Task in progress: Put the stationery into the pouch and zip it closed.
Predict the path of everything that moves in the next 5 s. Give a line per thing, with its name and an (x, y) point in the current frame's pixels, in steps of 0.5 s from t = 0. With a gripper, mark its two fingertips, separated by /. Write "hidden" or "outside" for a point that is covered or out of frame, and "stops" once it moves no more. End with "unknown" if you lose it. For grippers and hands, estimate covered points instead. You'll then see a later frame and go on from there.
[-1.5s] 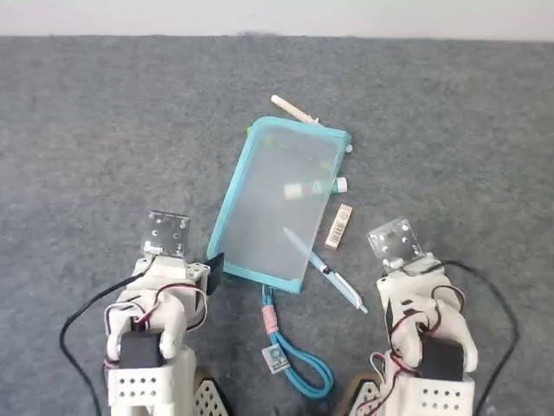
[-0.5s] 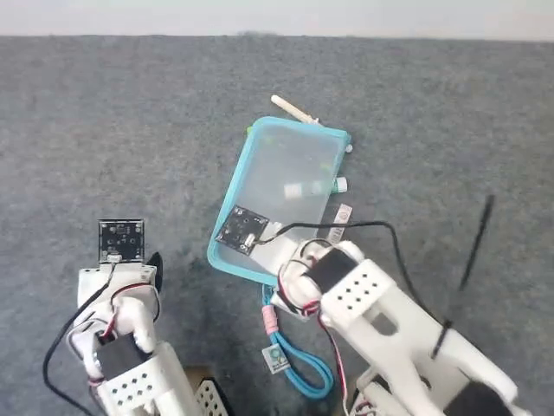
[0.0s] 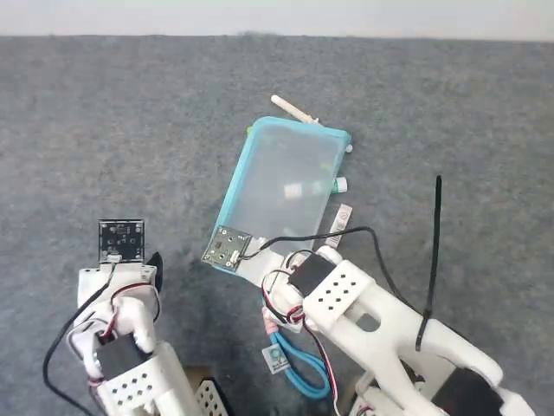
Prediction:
blue mesh zipper pouch: (279, 203) (261, 193) (243, 183) (232, 177) (232, 177) (232, 177) (232, 177) (231, 177) (231, 177) (231, 177) (236, 177)
left gripper: (158, 252)/(153, 254) (164, 253)/(159, 255) (169, 254)/(164, 255) (172, 254)/(167, 256) (172, 254)/(167, 256) (172, 254)/(167, 256) (172, 254)/(167, 256) (172, 254)/(167, 256) (172, 254)/(167, 256) (172, 254)/(167, 256) (168, 246)/(163, 248)
right gripper: (272, 296)/(289, 278) (279, 272)/(293, 256) (286, 248)/(297, 234) (283, 251)/(298, 235) (281, 251)/(300, 234) (294, 240)/(314, 226) (289, 244)/(309, 230) (278, 251)/(298, 236) (269, 272)/(290, 257) (270, 275)/(282, 266) (289, 252)/(296, 247)

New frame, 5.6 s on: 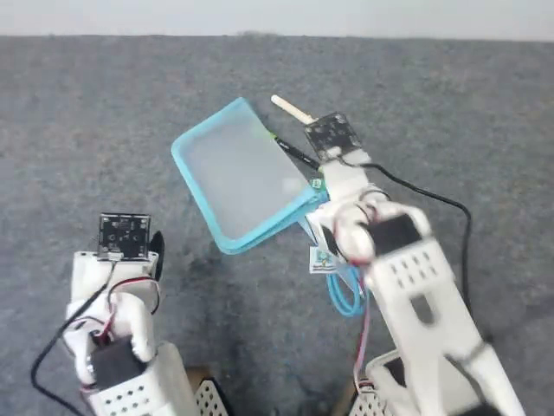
blue mesh zipper pouch: (247, 176) (265, 183) (284, 191) (295, 185) (301, 181) (284, 183) (267, 186) (272, 179) (276, 175) (276, 174) (273, 170)
green and black marker: (296, 150) (296, 150) (296, 150) (305, 135) (312, 123) stops
left gripper: (160, 231)/(155, 234) (205, 216)/(200, 220) (249, 200)/(245, 206) (222, 188)/(218, 194) (198, 181)/(194, 186) (191, 195)/(187, 199) (184, 208)/(180, 212) (209, 229)/(204, 232) (241, 236)/(230, 241) (261, 245)/(253, 246) (262, 236)/(256, 237)
right gripper: (323, 211)/(330, 205) (324, 194)/(334, 189) (325, 178)/(338, 172) (296, 221)/(305, 214) (270, 256)/(277, 249) (262, 260)/(269, 253) (254, 264)/(260, 257) (269, 251)/(275, 244) (272, 244)/(280, 237) stops

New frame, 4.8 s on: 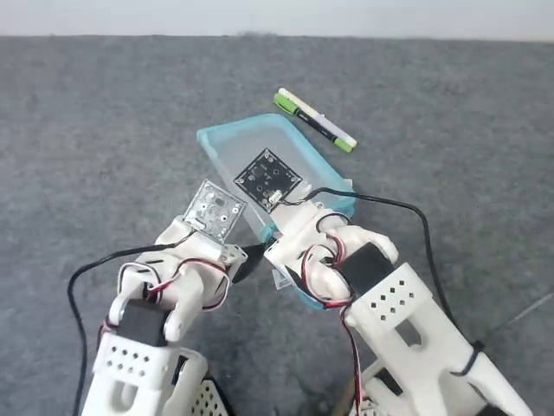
blue mesh zipper pouch: (276, 173) (269, 165) (267, 163) (274, 162) (280, 162) (288, 160) (302, 165) (314, 182) (267, 181) (273, 189) (296, 201)
cream and lilac pen: (318, 117) (318, 117) (318, 117) (318, 117) (318, 117) (319, 116) (325, 113) stops
green and black marker: (313, 122) (313, 122) (313, 122) (313, 122) (313, 122) (314, 122) (321, 119) (325, 118) stops
green and white glue stick: (321, 185) (321, 185) (321, 185) (321, 187) (322, 188) (322, 190) (322, 193) (323, 199) stops
left gripper: (267, 244)/(261, 244) (254, 226)/(250, 226) (250, 222)/(246, 223) (248, 220)/(244, 220) (246, 218)/(242, 217) (249, 214)/(245, 212) (274, 220)/(269, 217) (254, 214)/(249, 211) (203, 201)/(198, 198) (208, 211)/(203, 208) (228, 227)/(222, 224)
right gripper: (272, 240)/(280, 233) (269, 250)/(277, 243) (288, 264)/(295, 257) (284, 269)/(291, 262) (280, 274)/(287, 267) (275, 276)/(282, 269) (272, 286)/(279, 280) (269, 296)/(276, 289) (297, 270)/(304, 263) (297, 288)/(304, 280) (288, 319)/(295, 311)

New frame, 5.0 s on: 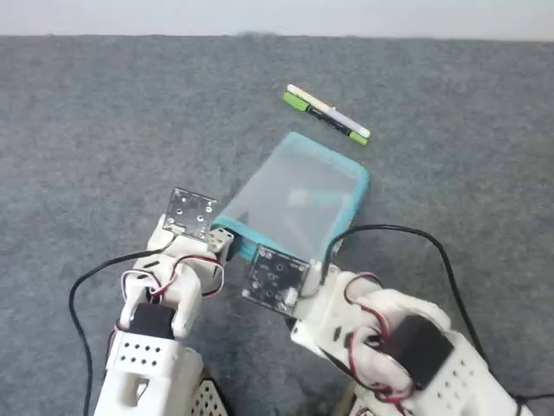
blue mesh zipper pouch: (296, 201) (254, 183) (223, 174) (208, 172) (190, 170) (191, 170) (197, 169) stops
green and black marker: (325, 118) (325, 118) (325, 118) (325, 118) (325, 118) (325, 118) (325, 115) (325, 118) (327, 122) (331, 140) (333, 152)
left gripper: (228, 227)/(222, 224) (190, 217)/(185, 213) (166, 212)/(161, 209) (157, 211)/(151, 209) (148, 211)/(142, 209) (150, 211)/(144, 209) (161, 215)/(155, 212) stops
right gripper: (288, 319)/(295, 311) (292, 285)/(299, 278) (292, 253)/(298, 245) (289, 239)/(301, 221) (339, 198)/(357, 184) (326, 153)/(347, 137) (335, 135)/(354, 120) (335, 134)/(350, 120) (335, 136)/(347, 124) (341, 151)/(356, 140) (343, 149)/(360, 138)

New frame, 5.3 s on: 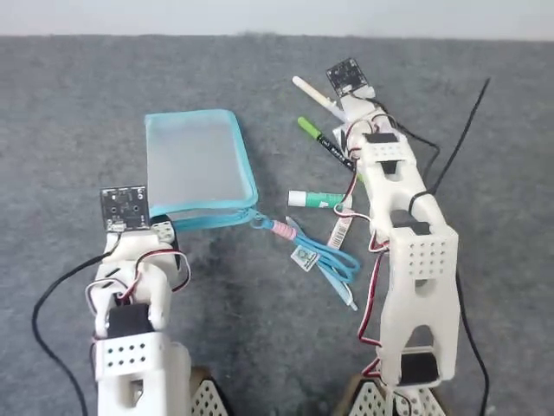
cream and lilac pen: (331, 110) (345, 107) (353, 146) (383, 165) (382, 201) (382, 215) (382, 215) (381, 216) (379, 223) (373, 235) (322, 244)
right gripper: (341, 133)/(357, 120) (348, 127)/(357, 122) (357, 160)/(365, 155) (387, 179)/(396, 174) (382, 217)/(393, 212) (378, 221)/(393, 216) (375, 219)/(394, 212) (375, 235)/(393, 229) (378, 238)/(387, 234) (374, 246)/(383, 238) (340, 266)/(348, 256)

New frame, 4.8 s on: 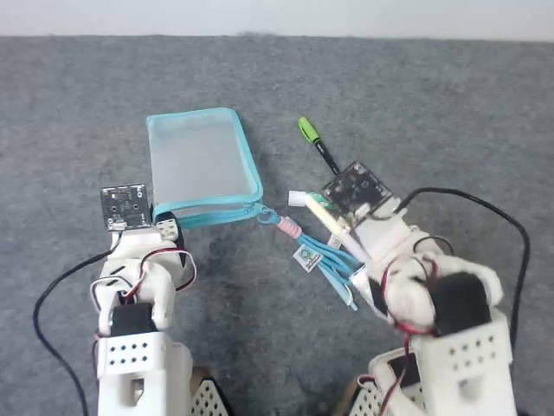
blue mesh zipper pouch: (203, 167) (203, 167) (206, 167) (217, 165) (211, 168) (205, 171) (201, 173) (201, 173) (205, 173) (214, 171) (223, 168)
cream and lilac pen: (348, 242) (284, 246) (264, 227) (244, 198) (227, 189) (210, 180) (200, 174) (200, 174) (204, 172) (213, 167) (223, 163)
green and black marker: (328, 157) (328, 157) (328, 157) (328, 157) (328, 157) (328, 157) (328, 157) (329, 158) (325, 173) (312, 203) (298, 234)
left gripper: (167, 212)/(159, 209) (167, 212)/(159, 209) (172, 212)/(164, 208) (187, 210)/(180, 207) (176, 212)/(169, 208) (165, 214)/(157, 210) (158, 215)/(150, 211) (158, 215)/(150, 211) (163, 214)/(155, 211) (175, 213)/(168, 209) (188, 211)/(180, 208)
right gripper: (357, 261)/(365, 252) (315, 273)/(322, 263) (282, 244)/(289, 235) (260, 210)/(268, 202) (284, 203)/(296, 193) (308, 196)/(324, 185) (318, 181)/(338, 169) (326, 175)/(343, 165) (330, 190)/(340, 183) (322, 222)/(332, 214) (315, 254)/(323, 246)

